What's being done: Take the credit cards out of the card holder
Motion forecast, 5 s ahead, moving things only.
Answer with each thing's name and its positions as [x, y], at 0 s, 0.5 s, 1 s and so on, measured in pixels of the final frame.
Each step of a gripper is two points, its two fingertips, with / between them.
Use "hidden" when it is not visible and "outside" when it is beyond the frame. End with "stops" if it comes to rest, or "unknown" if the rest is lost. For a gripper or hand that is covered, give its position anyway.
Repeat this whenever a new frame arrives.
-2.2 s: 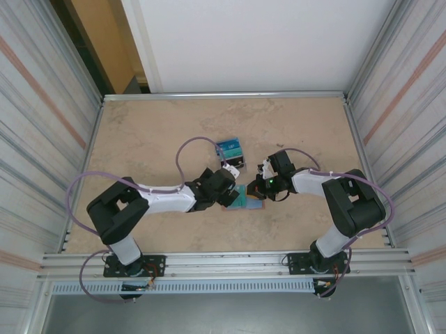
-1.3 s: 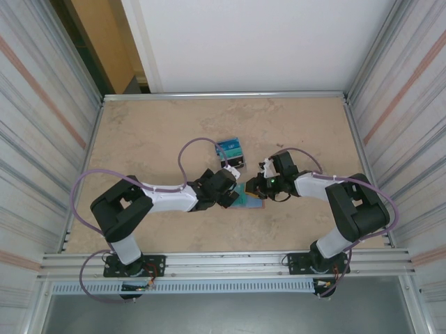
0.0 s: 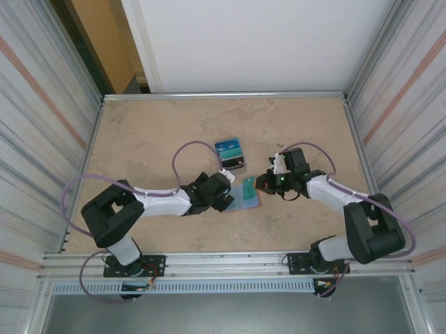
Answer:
teal credit card: [249, 188] [254, 187] [246, 190] [238, 192] [229, 191] [220, 174] [220, 164] [222, 166] [229, 174] [229, 178] [229, 165]
robot's left gripper: [210, 179]/[228, 195] [205, 166]/[225, 183] [211, 163]/[224, 182] [227, 187]/[228, 196] [226, 191]/[226, 192] [215, 175]/[215, 175] [215, 166]/[215, 166] [213, 165]/[217, 168] [211, 156]/[219, 171] [224, 175]/[226, 181] [224, 171]/[224, 172]
robot's right gripper: [254, 184]/[254, 184] [259, 184]/[259, 184] [245, 184]/[245, 183] [235, 190]/[235, 190] [235, 186]/[239, 180] [238, 172]/[245, 168] [227, 169]/[230, 166] [229, 167]/[229, 167] [235, 176]/[236, 176] [234, 182]/[235, 182] [237, 183]/[250, 169]

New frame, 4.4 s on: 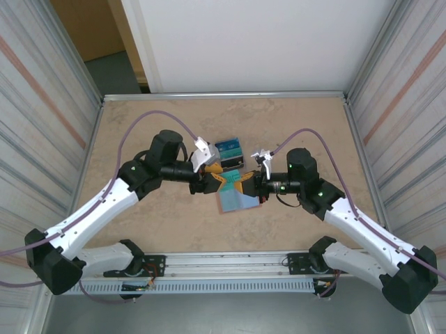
teal credit card: [229, 180] [229, 167] [231, 154] stops
robot's left gripper: [222, 172]/[226, 182] [224, 175]/[224, 176] [228, 156]/[228, 156] [233, 147]/[233, 147] [233, 148]/[234, 148] [232, 150]/[232, 151] [232, 151]/[232, 151] [230, 150]/[231, 152] [228, 146]/[231, 153] [205, 143]/[222, 161] [166, 162]/[192, 165]
robot's right gripper: [234, 182]/[234, 182] [236, 184]/[244, 173] [250, 170]/[270, 161] [257, 166]/[280, 160] [259, 165]/[281, 159] [260, 165]/[283, 159] [261, 164]/[284, 159] [261, 164]/[283, 159] [259, 164]/[281, 160] [247, 174]/[270, 170] [230, 190]/[243, 185]

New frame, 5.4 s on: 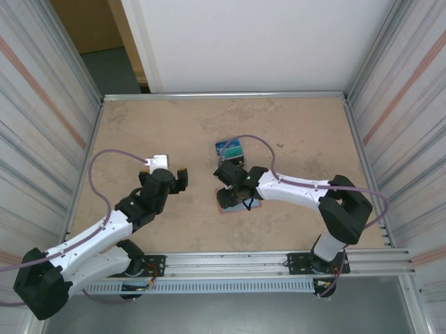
pink card holder with clear sleeves: [238, 198] [238, 198] [238, 198] [237, 198] [232, 202] [230, 203] [233, 202] stops
robot's left gripper: [155, 170]/[181, 169] [153, 171]/[179, 169] [153, 171]/[179, 169] [153, 172]/[179, 170] [154, 171]/[180, 170] [157, 171]/[183, 170] [162, 170]/[188, 171] [172, 171]/[198, 176] [193, 184]/[217, 194] [194, 192]/[217, 200] [195, 192]/[218, 201]
robot's right gripper: [223, 198]/[232, 194] [220, 202]/[230, 197] [222, 204]/[232, 199] [226, 200]/[232, 198] [222, 201]/[224, 201] [229, 199]/[234, 198] [241, 197]/[246, 196] [249, 192]/[255, 191] [255, 185]/[259, 185] [241, 191]/[245, 192] [232, 196]/[235, 196]

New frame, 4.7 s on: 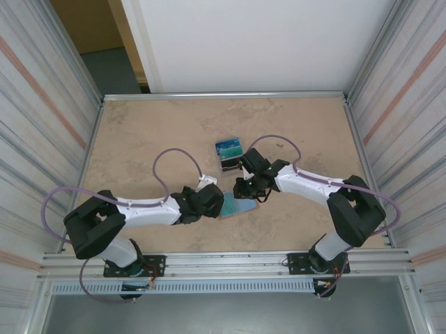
teal credit card: [226, 204] [227, 203] [226, 202] [226, 202] [226, 201] [226, 201] [227, 201] [229, 200] [232, 200] [235, 200] [236, 200]
robot's left gripper: [194, 192]/[217, 201] [195, 192]/[218, 201] [196, 191]/[218, 200] [196, 191]/[218, 200] [195, 190]/[217, 200] [194, 190]/[216, 199] [195, 189]/[217, 199] [194, 189]/[217, 198] [195, 186]/[217, 197] [197, 182]/[219, 194] [206, 184]/[226, 197]
robot's right gripper: [236, 193]/[240, 193] [230, 194]/[233, 195] [231, 197]/[234, 198] [232, 199]/[233, 199] [230, 199]/[231, 199] [230, 198]/[230, 198] [233, 197]/[233, 197] [236, 196]/[236, 196] [239, 197]/[239, 197] stops

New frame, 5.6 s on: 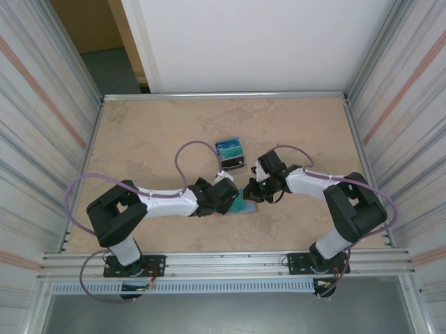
teal credit card: [238, 200] [236, 200] [235, 200] [236, 200] [240, 196] [245, 189] [243, 181] [238, 185] [232, 196] [232, 200] [228, 192]
robot's left gripper: [206, 185]/[226, 198] [206, 185]/[227, 198] [206, 185]/[227, 198] [206, 183]/[227, 195] [196, 175]/[219, 185] [192, 169]/[216, 178] [189, 163]/[213, 174] [211, 164]/[224, 184] [228, 184]/[229, 197] [228, 195]/[228, 195] [227, 199]/[227, 199]
robot's right gripper: [243, 197]/[244, 197] [238, 192]/[241, 193] [238, 195]/[239, 196] [239, 194]/[239, 194] [243, 192]/[243, 192] [246, 182]/[246, 182] [246, 174]/[247, 174] [239, 180]/[240, 180] [231, 193]/[231, 193] [232, 197]/[232, 197] [232, 196]/[232, 196]

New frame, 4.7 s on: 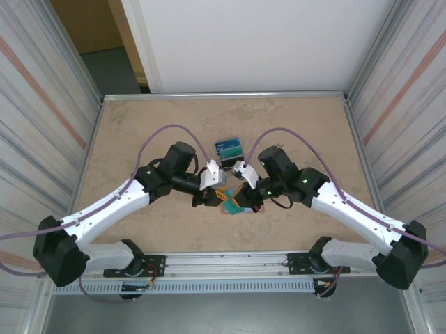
teal credit card: [232, 202] [226, 186] [220, 170] [220, 163] [223, 165] [226, 171] [228, 178] [227, 169] [229, 156] [232, 151] [232, 151]
robot's left gripper: [228, 193]/[228, 200] [225, 192]/[225, 193] [213, 171]/[213, 172] [214, 163]/[214, 164] [217, 166]/[218, 166] [208, 158]/[217, 171] [220, 169]/[225, 184] [221, 173]/[221, 174] [226, 156]/[227, 157] [230, 149]/[230, 150] [229, 151]/[229, 152]
robot's right gripper: [232, 198]/[232, 197] [233, 190]/[238, 182] [235, 176]/[241, 171] [225, 170]/[229, 165] [226, 164]/[226, 164] [231, 174]/[231, 174] [231, 182]/[231, 182] [234, 181]/[243, 171] [244, 170]/[264, 160] [254, 165]/[276, 157] [258, 162]/[281, 156]

